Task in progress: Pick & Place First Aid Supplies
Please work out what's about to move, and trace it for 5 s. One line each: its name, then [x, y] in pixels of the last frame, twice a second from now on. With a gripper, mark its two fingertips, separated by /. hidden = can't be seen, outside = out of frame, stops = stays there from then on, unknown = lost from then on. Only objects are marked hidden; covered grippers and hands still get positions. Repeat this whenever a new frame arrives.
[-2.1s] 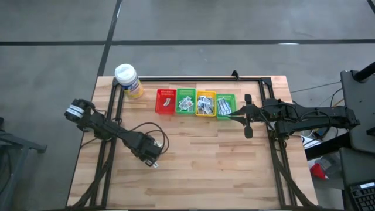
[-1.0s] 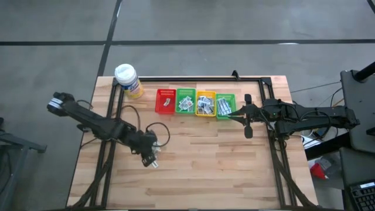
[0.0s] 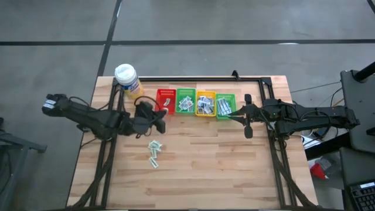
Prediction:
robot's left gripper: [164, 108]/[164, 108] [169, 97]/[169, 97] [170, 93]/[170, 93] [167, 99]/[167, 99] [167, 105]/[167, 105] [167, 104]/[167, 104] [164, 101]/[168, 104] [165, 108]/[170, 112] [165, 131]/[170, 133] [159, 148]/[165, 150] [153, 159]/[160, 159]

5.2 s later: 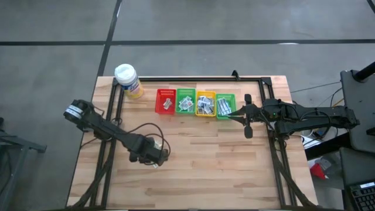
small white sachet: [154, 163] [154, 163] [154, 163] [153, 163] [152, 164] [150, 165] [145, 161] [145, 161] hidden hidden hidden
robot's left gripper: [153, 161]/[159, 160] [151, 161]/[157, 160] [150, 161]/[155, 160] [151, 160]/[153, 160] [153, 161]/[153, 161] [148, 162]/[148, 162] [140, 157]/[140, 157] [142, 156]/[142, 156] [143, 160]/[148, 159] stops

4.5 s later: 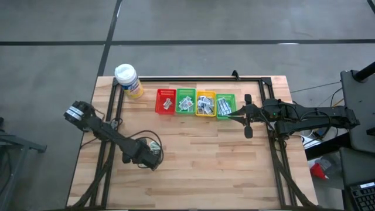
robot's left gripper: [145, 160]/[150, 159] [143, 160]/[148, 159] [139, 158]/[145, 158] [139, 161]/[145, 161] [141, 161]/[145, 161] [144, 160]/[144, 160] [155, 143]/[156, 143] [160, 111]/[160, 111] [163, 85]/[163, 85] [167, 90]/[167, 90] [168, 99]/[168, 99]

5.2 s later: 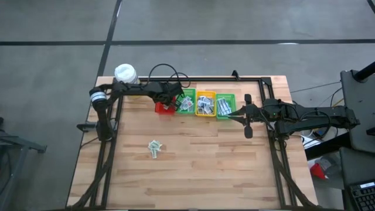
robot's left gripper: [167, 99]/[167, 99] [166, 98]/[169, 100] [164, 104]/[169, 106] [162, 123]/[166, 126] [154, 143]/[160, 144] [156, 153]/[162, 153] [153, 153]/[158, 153] [153, 155]/[158, 155] stops

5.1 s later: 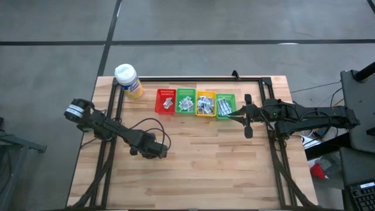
robot's left gripper: [155, 156]/[156, 156] [154, 157]/[155, 157] [160, 147]/[160, 147] [173, 124]/[173, 124] [175, 99]/[175, 99] [166, 96]/[166, 96] [166, 102]/[166, 102] [166, 102]/[166, 102] [164, 102]/[167, 104] [164, 99]/[168, 101] [166, 101]/[171, 103]

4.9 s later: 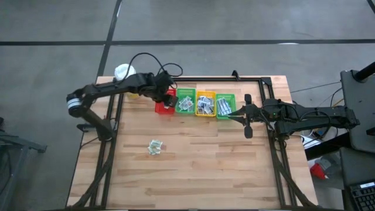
robot's left gripper: [165, 100]/[170, 102] [166, 116]/[171, 119] [158, 138]/[164, 140] [152, 148]/[158, 149] [153, 152]/[159, 152] [150, 151]/[155, 151] [148, 151]/[153, 151] [148, 151]/[153, 151] [147, 149]/[153, 149] [147, 148]/[151, 148] [147, 148]/[149, 148]

